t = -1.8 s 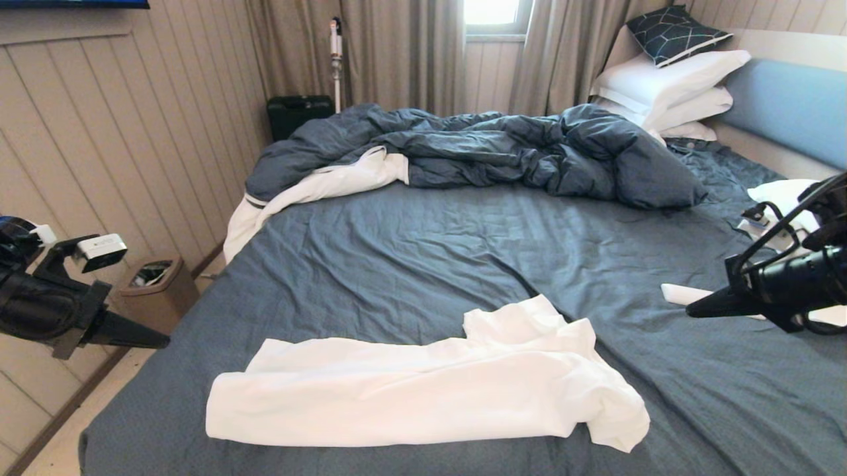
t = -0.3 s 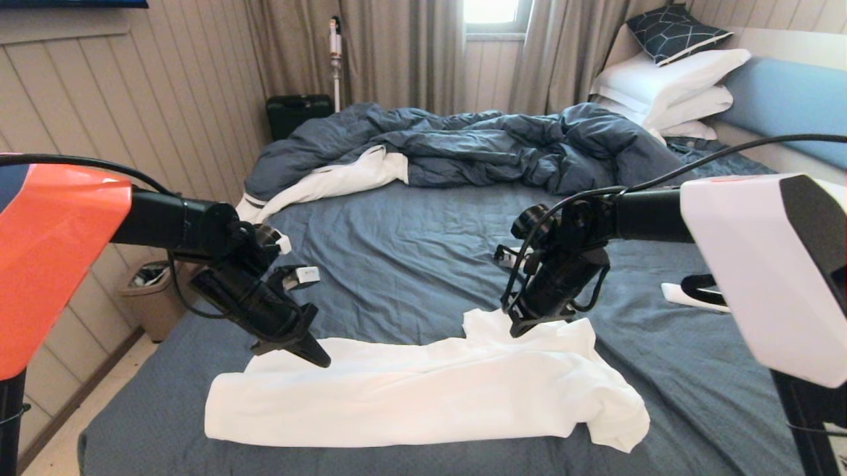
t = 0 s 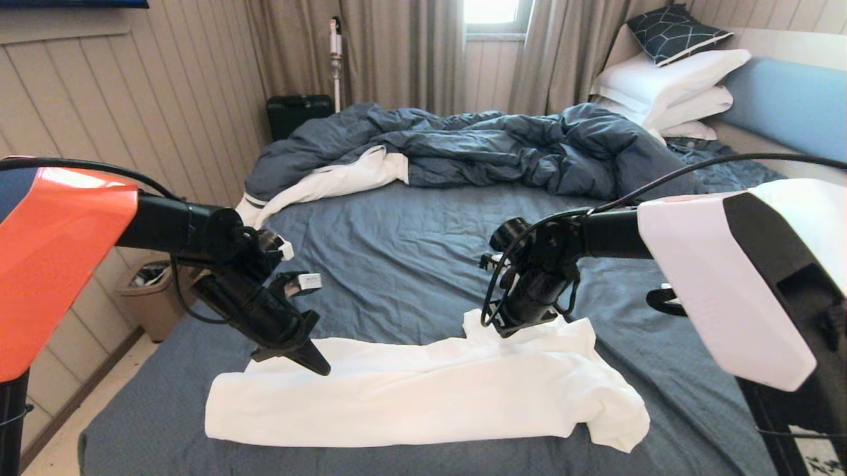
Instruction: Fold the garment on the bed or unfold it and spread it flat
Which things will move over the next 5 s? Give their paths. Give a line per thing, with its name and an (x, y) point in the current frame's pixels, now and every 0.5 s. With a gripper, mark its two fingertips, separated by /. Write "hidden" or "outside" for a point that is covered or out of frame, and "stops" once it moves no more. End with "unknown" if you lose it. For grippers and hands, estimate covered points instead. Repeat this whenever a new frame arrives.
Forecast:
robot's left gripper: (323, 375)/(324, 375) (322, 372)/(323, 372) (320, 372)/(321, 372) (317, 361)/(318, 361) (314, 352)/(315, 351) (311, 365)/(312, 364) (312, 366)/(314, 365) (312, 374)/(313, 373) (310, 370)/(311, 370) (270, 357)/(271, 356) (251, 374)/(252, 374)
robot's right gripper: (504, 335)/(506, 335) (504, 315)/(505, 315) (503, 282)/(505, 282) (533, 295)/(534, 295) (601, 388)/(603, 388) (558, 396)/(560, 396) (552, 398)/(553, 397) (584, 401)/(586, 400) (632, 415)/(634, 415) (615, 357)/(617, 357) (615, 311)/(617, 311)

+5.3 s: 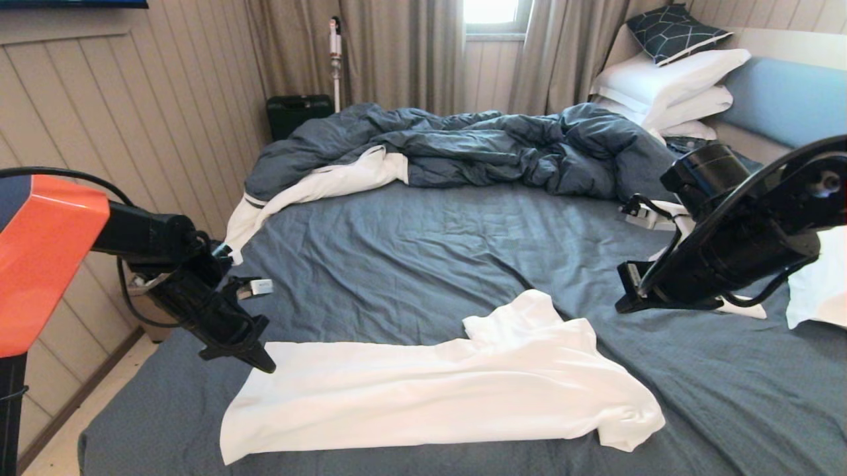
robot's left gripper: (268, 373)/(269, 372) (271, 371)/(272, 370) (269, 352)/(270, 352) (256, 330)/(257, 330) (238, 407)/(239, 407) (238, 433)/(239, 433) (240, 438)/(241, 439) (272, 400)/(273, 401) (281, 363)/(282, 364) (286, 331)/(287, 331) (263, 314)/(264, 314)

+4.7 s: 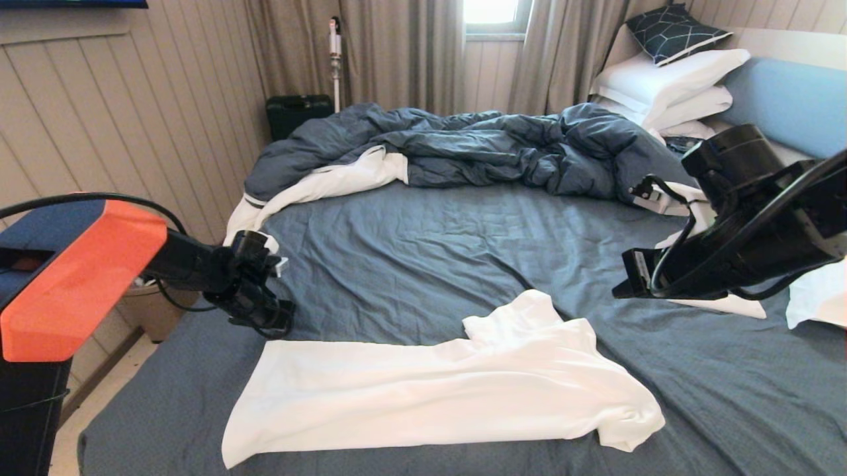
robot's left gripper: (279, 325)/(280, 326) (252, 313)/(256, 312) (222, 352)/(252, 338) (233, 375)/(274, 359) (243, 373)/(289, 358) (250, 376)/(287, 365) (269, 370)/(270, 370) (272, 357)/(273, 357) (271, 326)/(273, 325) (260, 324)/(261, 324) (258, 331)/(262, 329)
robot's right gripper: (613, 296)/(615, 296) (607, 301)/(609, 301) (612, 302)/(614, 302) (606, 293)/(608, 293) (606, 290)/(608, 290) (607, 285)/(609, 286) (609, 280)/(611, 280) (614, 276)/(616, 276) (618, 275)/(620, 275) (617, 278)/(619, 278) (621, 285)/(623, 285)

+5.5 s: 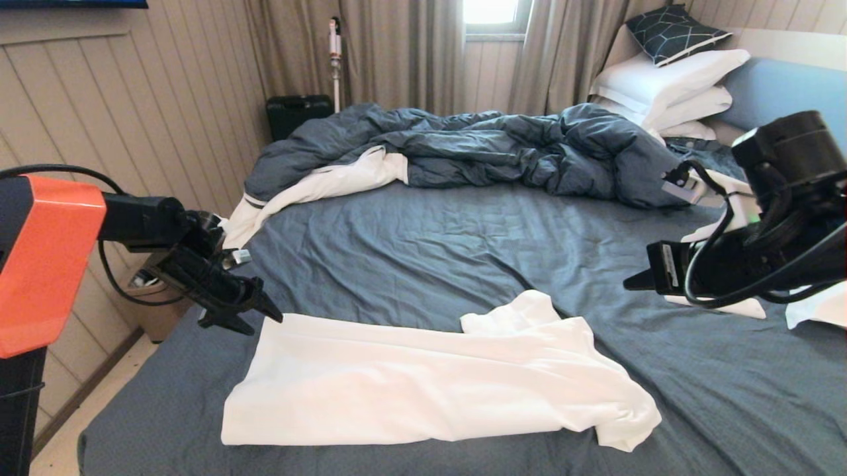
robot's left gripper: (250, 334)/(280, 322) (216, 335)/(259, 314) (178, 368)/(230, 336) (211, 354)/(259, 323) (222, 353)/(265, 322) (230, 365)/(274, 332) (236, 365)/(281, 335) (231, 379)/(280, 357) (231, 388)/(281, 365) stops
robot's right gripper: (623, 286)/(625, 286) (639, 296)/(641, 296) (619, 317)/(620, 317) (614, 330)/(615, 331) (594, 330)/(618, 342) (598, 328)/(631, 347) (595, 346)/(634, 365) (598, 348)/(638, 368) (598, 358)/(640, 379) (600, 380)/(647, 396) (585, 388)/(631, 403)

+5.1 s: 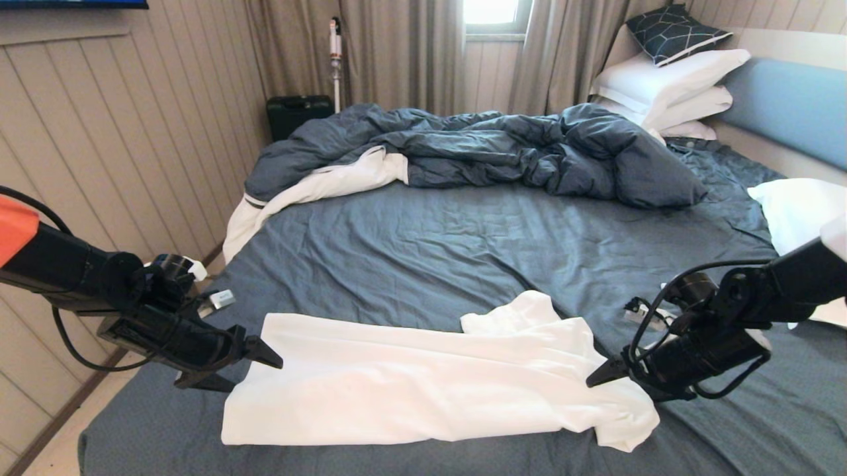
white T-shirt: (437, 378) (437, 378) (437, 378) (437, 378) (437, 378) (441, 378) (464, 379) (487, 379) (531, 380) (592, 383) (598, 386)
robot's right gripper: (584, 387)/(630, 403) (579, 388)/(624, 404) (578, 388)/(623, 405) (578, 389)/(623, 405) (578, 388)/(622, 405) (585, 396)/(606, 404) (600, 391)/(604, 393) (637, 369)/(641, 371) (696, 355)/(701, 357) (767, 347)/(773, 349) (767, 326)/(772, 328)

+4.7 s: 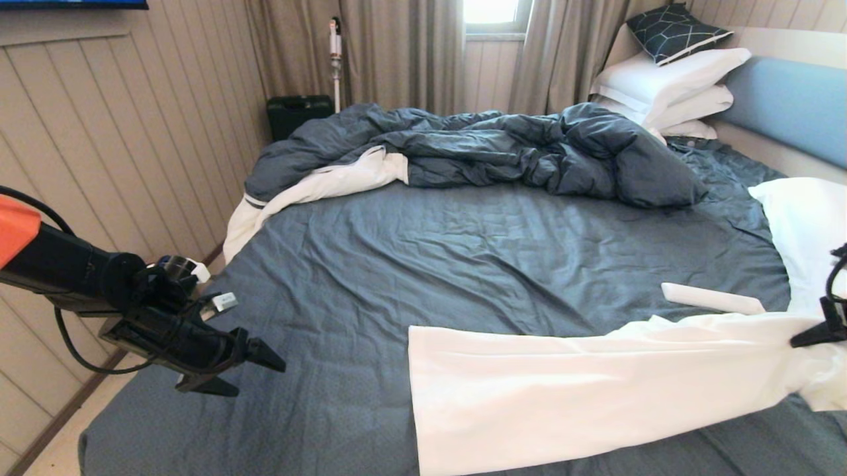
white T-shirt: (611, 385) (592, 386) (559, 376) (505, 384) (503, 398) (496, 398) stops
robot's right gripper: (787, 345)/(792, 348) (717, 307)/(723, 309) (574, 252)/(579, 253) (468, 305)/(473, 304) (421, 358)/(427, 356) (395, 404)/(420, 389) (392, 400)/(436, 374) (437, 375)/(488, 349) (504, 384)/(513, 379) (493, 387)/(495, 386) (474, 374)/(475, 373)

